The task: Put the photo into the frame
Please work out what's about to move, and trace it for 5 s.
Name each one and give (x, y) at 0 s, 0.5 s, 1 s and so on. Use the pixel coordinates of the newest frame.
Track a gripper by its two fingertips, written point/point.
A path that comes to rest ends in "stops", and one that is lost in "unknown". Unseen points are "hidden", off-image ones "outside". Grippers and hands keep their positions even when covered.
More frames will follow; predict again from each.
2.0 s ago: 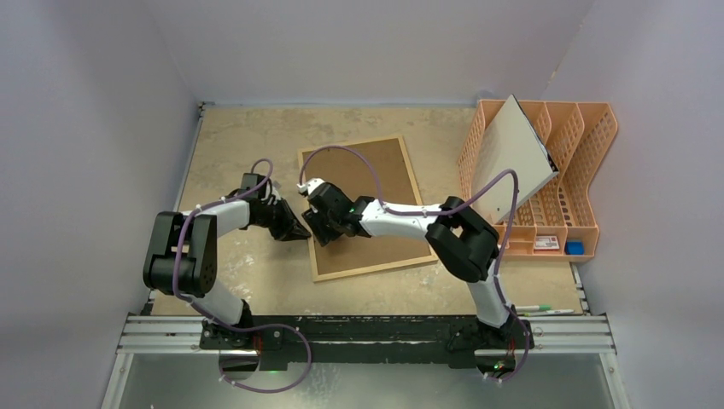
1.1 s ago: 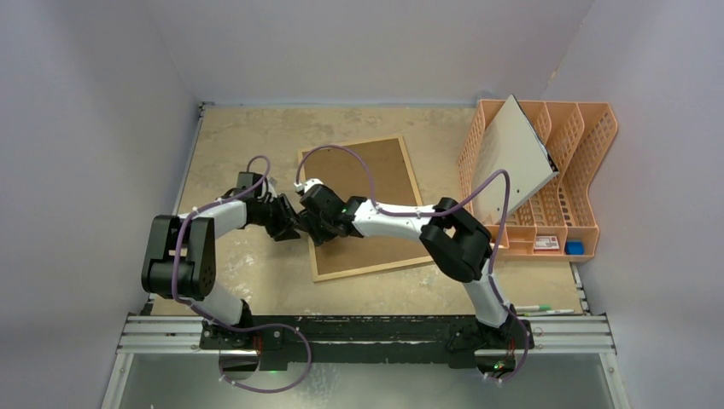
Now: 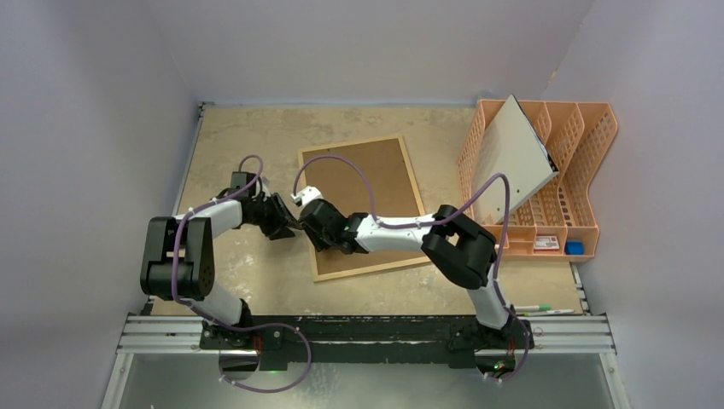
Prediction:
wooden picture frame: (363, 206) (363, 206) (363, 206) (363, 206) (361, 206) (348, 209) stops
robot's left gripper: (294, 233)/(301, 227) (292, 230)/(300, 224) (293, 214)/(309, 201) (295, 190)/(310, 179) (303, 177)/(314, 168) (312, 161)/(321, 154) (319, 156)/(333, 148) (268, 155)/(287, 143) (257, 216)/(272, 206) (256, 244)/(268, 234) (259, 245)/(267, 237)
robot's right gripper: (317, 239)/(325, 233) (320, 206)/(331, 201) (398, 165)/(424, 169) (396, 186)/(422, 190) (394, 201)/(418, 202) (374, 234)/(396, 232) (368, 243)/(395, 239) (354, 193)/(383, 189) (291, 226)/(313, 208) (276, 230)/(295, 210) (277, 240)/(295, 219)

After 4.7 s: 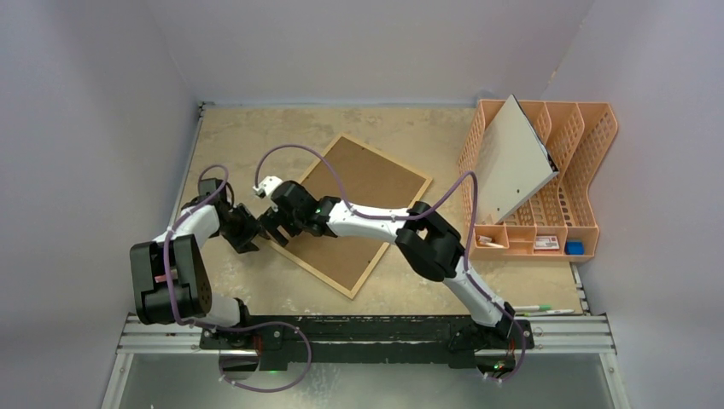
robot's right gripper: (277, 235)/(295, 215) (277, 241)/(294, 220) (275, 241)/(292, 221) (271, 243)/(288, 223) (271, 241)/(285, 224) (272, 243)/(285, 224) (274, 240)/(284, 227) (276, 238)/(281, 232) (278, 237)/(282, 232) (288, 227)/(288, 226) (285, 233)/(293, 223)

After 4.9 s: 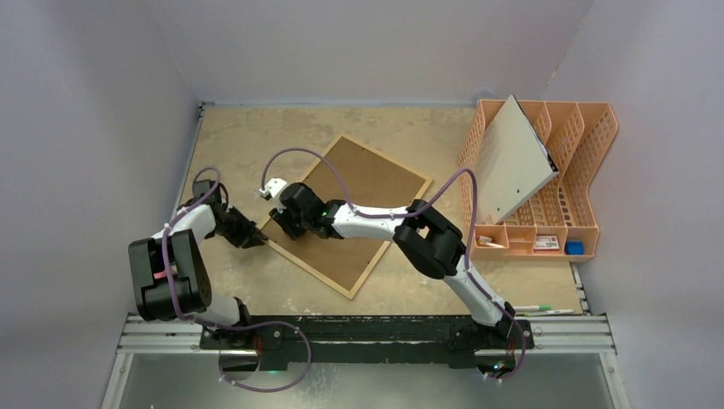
robot's left gripper: (262, 242)/(265, 239) (262, 242)/(265, 239) (262, 242)/(265, 239) (262, 242)/(265, 239) (259, 242)/(260, 241) (257, 247)/(258, 245) (257, 248)/(258, 246) (252, 241)/(259, 232) (253, 243)/(268, 223) (259, 238)/(273, 217) (252, 208)/(265, 191)
robot's right gripper: (286, 229)/(293, 222) (279, 241)/(292, 224) (276, 243)/(289, 225) (276, 244)/(289, 227) (280, 248)/(291, 234) (284, 246)/(287, 242) (281, 234)/(286, 231) (346, 163)/(369, 158) (371, 148)/(398, 146) (369, 161)/(394, 158) (381, 187)/(405, 184)

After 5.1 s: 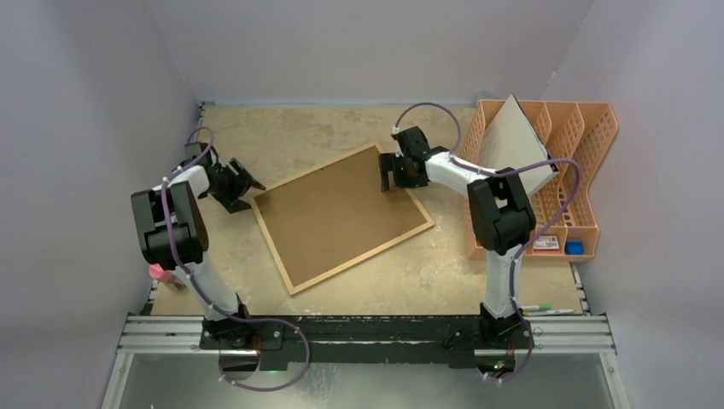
robot's left gripper: (251, 204)/(265, 188) (253, 184)/(264, 168) (242, 196)/(256, 181) (265, 222)/(267, 220) (270, 223)/(271, 221) (270, 224)/(271, 222) (269, 225)/(271, 223) (269, 225)/(270, 223) (268, 227)/(269, 225) (268, 228)/(269, 227) (266, 236)/(267, 234)
robot's right gripper: (381, 190)/(406, 188) (382, 206)/(407, 204) (381, 193)/(408, 191) (322, 206)/(342, 200) (297, 231)/(320, 220) (283, 235)/(307, 223) (281, 238)/(307, 225) (281, 239)/(306, 225) (284, 242)/(306, 229) (286, 243)/(298, 236) (289, 236)/(292, 235)

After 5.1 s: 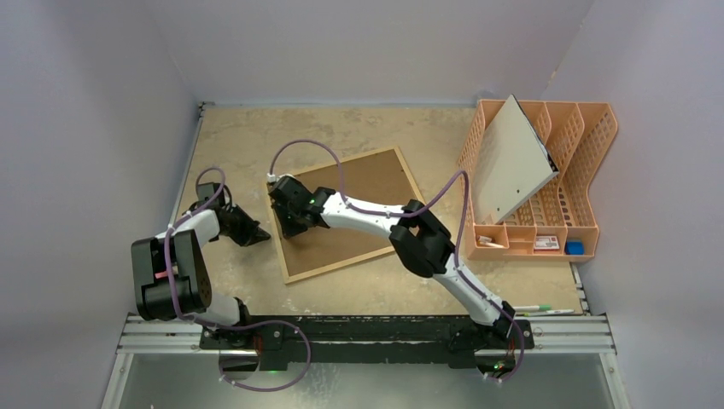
robot's left gripper: (267, 237)/(268, 235) (266, 235)/(267, 234) (266, 236)/(267, 234) (268, 236)/(270, 233) (273, 235)/(276, 232) (272, 235)/(274, 232) (271, 235)/(273, 233) (271, 235)/(273, 233) (266, 234)/(269, 231) (267, 228)/(276, 218) (262, 209)/(272, 198)
robot's right gripper: (288, 235)/(291, 234) (281, 235)/(289, 232) (283, 234)/(288, 232) (283, 233)/(289, 230) (286, 234)/(295, 229) (285, 237)/(295, 230) (288, 240)/(298, 233) (291, 240)/(293, 238) (305, 220)/(311, 217) (360, 211)/(373, 206) (393, 193)/(415, 190)

